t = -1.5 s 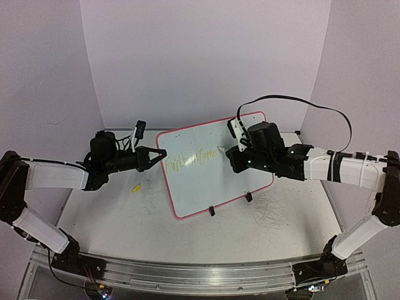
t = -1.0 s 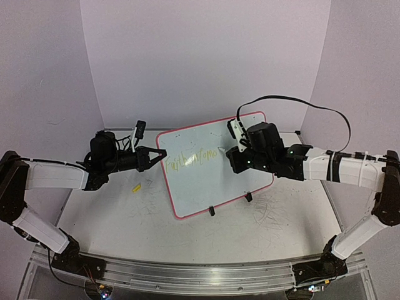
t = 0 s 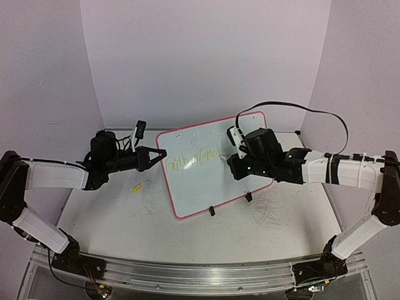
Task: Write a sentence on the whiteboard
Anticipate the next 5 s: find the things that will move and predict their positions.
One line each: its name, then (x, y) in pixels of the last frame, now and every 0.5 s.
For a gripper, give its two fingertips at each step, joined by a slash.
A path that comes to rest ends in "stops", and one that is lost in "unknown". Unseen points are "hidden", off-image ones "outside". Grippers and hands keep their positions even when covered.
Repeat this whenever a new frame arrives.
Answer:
white marker pen: (231, 161) (231, 158) (231, 154) (232, 155) (233, 156) (233, 157) (233, 156) (234, 156) (234, 155) (238, 150) (240, 149)
right gripper: (227, 162)/(229, 158) (227, 158)/(230, 155) (227, 155)/(230, 151) (228, 155)/(231, 151) (229, 156)/(231, 152) (229, 157)/(232, 153) (229, 156)/(232, 152) (229, 156)/(232, 152) (229, 155)/(232, 151) (234, 151)/(237, 147) (236, 149)/(239, 146)

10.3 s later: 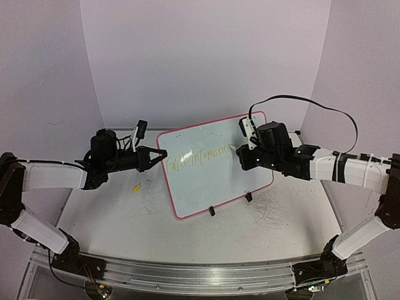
white marker pen: (240, 152) (242, 155) (243, 157) (243, 156) (244, 154) (245, 149) (247, 148) (247, 148) (245, 150) stops
right gripper: (236, 152)/(239, 148) (238, 156)/(240, 152) (239, 157)/(241, 153) (239, 156)/(242, 153) (240, 154)/(242, 151) (240, 149)/(243, 146) (243, 148)/(246, 144) (243, 147)/(246, 144) (242, 149)/(244, 146) stops

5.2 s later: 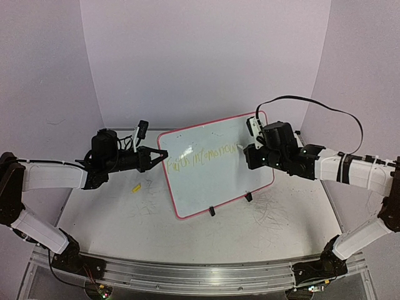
white marker pen: (247, 151) (250, 146) (249, 145) (251, 150) (251, 152) (251, 152) (251, 153) (251, 154) (249, 155) (255, 151) (260, 148)
right gripper: (243, 151)/(246, 148) (246, 146)/(249, 143) (246, 145)/(249, 141) (247, 150)/(250, 147) (247, 152)/(250, 148) (247, 152)/(250, 149) (247, 153)/(250, 149) (247, 154)/(250, 150) (245, 156)/(249, 152) (252, 151)/(254, 148) (256, 148)/(259, 145)

